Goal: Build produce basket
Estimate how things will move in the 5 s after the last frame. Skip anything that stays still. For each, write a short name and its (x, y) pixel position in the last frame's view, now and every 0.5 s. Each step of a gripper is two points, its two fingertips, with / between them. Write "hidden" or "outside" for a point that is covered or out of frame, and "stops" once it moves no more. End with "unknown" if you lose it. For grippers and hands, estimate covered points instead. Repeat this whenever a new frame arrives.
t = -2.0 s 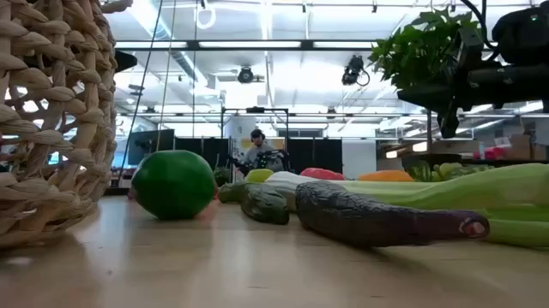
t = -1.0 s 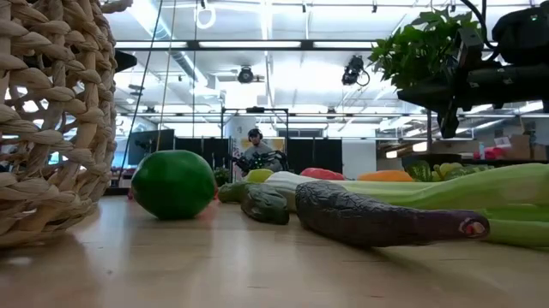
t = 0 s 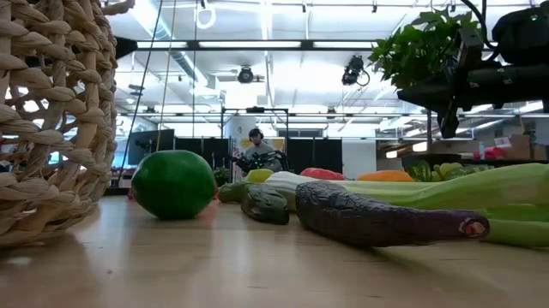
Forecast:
left gripper: (137, 47)/(136, 43) (138, 32)/(136, 27) outside outside outside outside (131, 62)/(116, 51) (102, 110)/(92, 98) (86, 141)/(73, 130) (81, 175)/(64, 164) (88, 193)/(65, 185)

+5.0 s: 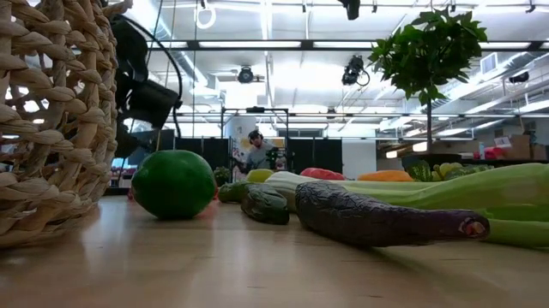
small orange vegetable: hidden (97, 188) (107, 162) (120, 130) (133, 98) hidden hidden hidden hidden hidden hidden
left gripper: (88, 193)/(65, 185) (98, 195)/(79, 188) (113, 169)/(94, 161) (128, 137)/(108, 128) (144, 105)/(123, 94) outside outside outside outside outside (192, 50)/(197, 47)

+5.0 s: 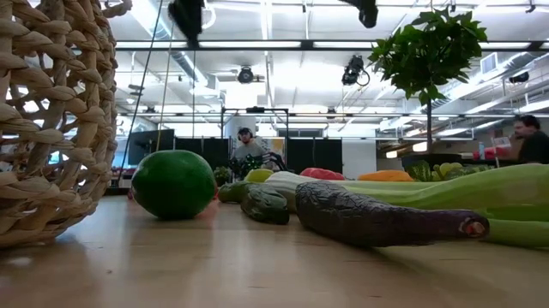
red chili pepper: (148, 193) (148, 193) (148, 193) (148, 193) (148, 193) (148, 193) (148, 193) (157, 181) (182, 149) (213, 31) hidden
left gripper: (192, 50)/(197, 47) (158, 107)/(161, 101) (149, 126)/(165, 122) (141, 144)/(168, 143) (138, 164)/(175, 164) (131, 183)/(176, 183) (129, 197)/(174, 196) (142, 188)/(176, 187) (172, 152)/(189, 151) (204, 31)/(224, 34) outside

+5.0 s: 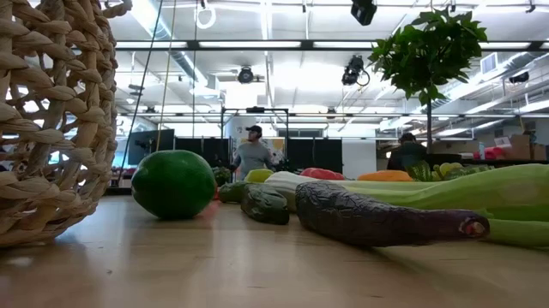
wrinkled purple eggplant: (379, 217) (379, 217) (379, 217) (379, 217) (379, 217) (379, 217) (373, 218) (365, 219) (357, 220) (326, 217) (290, 214)
right gripper: outside outside outside (348, 30)/(353, 27) (395, 48)/(407, 51) (390, 71)/(415, 77) (363, 100)/(401, 116) (334, 131)/(385, 159) (305, 162)/(369, 202) (293, 176)/(350, 214) (284, 186)/(329, 217)

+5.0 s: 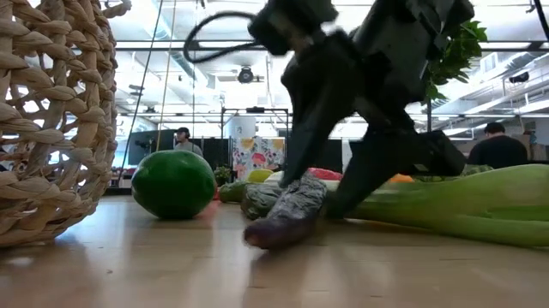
wrinkled purple eggplant: (290, 214) (291, 190) (292, 171) hidden hidden hidden hidden hidden hidden hidden hidden
dark green cucumber: (262, 203) (248, 202) (237, 201) stops
right gripper: (284, 186)/(329, 217) (276, 179)/(313, 194) (270, 174)/(299, 175) outside outside outside outside outside outside outside outside

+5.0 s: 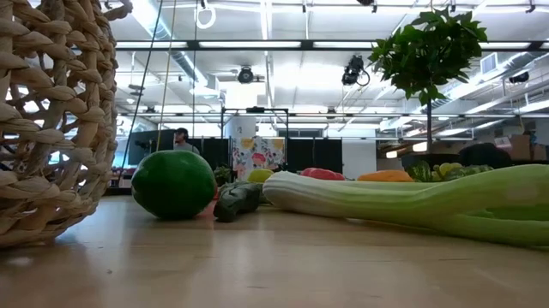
dark green cucumber: (237, 201) (237, 201) (237, 201) (237, 201) (239, 173) (243, 137) (248, 83) hidden hidden hidden hidden
round green avocado: (173, 185) (173, 185) (173, 185) (173, 185) (167, 185) (160, 184) stops
left gripper: outside (226, 43)/(262, 12) (224, 90)/(264, 72) (220, 170)/(267, 171) (227, 163)/(263, 166) (236, 134)/(258, 136) (244, 86)/(255, 86) outside outside outside outside

